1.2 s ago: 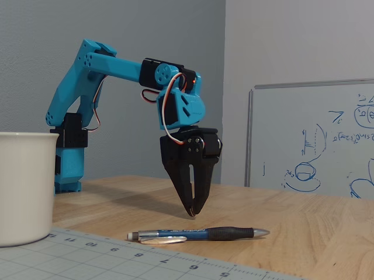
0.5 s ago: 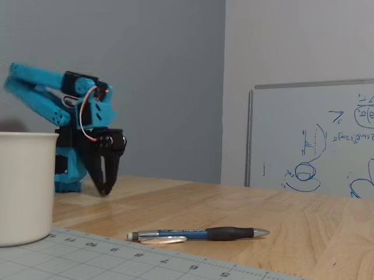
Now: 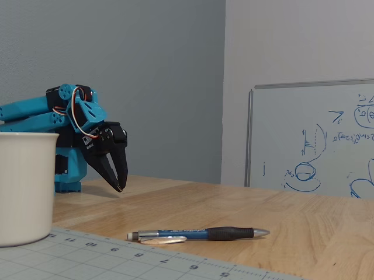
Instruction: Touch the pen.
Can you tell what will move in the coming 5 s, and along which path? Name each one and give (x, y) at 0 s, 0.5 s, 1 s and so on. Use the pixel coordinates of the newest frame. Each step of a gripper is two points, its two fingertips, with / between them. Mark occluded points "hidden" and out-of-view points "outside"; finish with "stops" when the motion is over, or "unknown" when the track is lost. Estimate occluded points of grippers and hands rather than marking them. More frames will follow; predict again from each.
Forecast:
gripper: (120, 192)/(123, 189) (126, 185)/(129, 183) (148, 159)/(151, 156) (167, 174)/(170, 173) (185, 194)/(188, 193) (191, 213)/(194, 213) (187, 231)/(190, 232) (186, 235)/(189, 236) (191, 234)/(196, 234) (188, 226)/(192, 225) (183, 216)/(185, 215)

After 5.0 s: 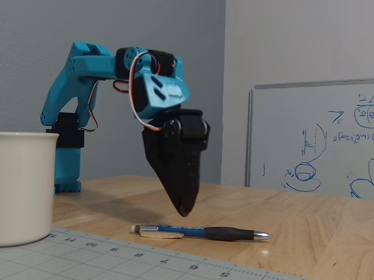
blue and black pen: (201, 233) (201, 233) (207, 231) (217, 227) (220, 226) stops
gripper: (183, 216)/(185, 215) (177, 220)/(179, 220) (167, 227)/(169, 227) (170, 217)/(172, 218) (185, 189)/(188, 189) (187, 192)/(190, 191) (181, 206)/(183, 205) (179, 209)/(182, 208) (178, 213)/(181, 212) (177, 215)/(181, 213) (176, 217)/(180, 215)

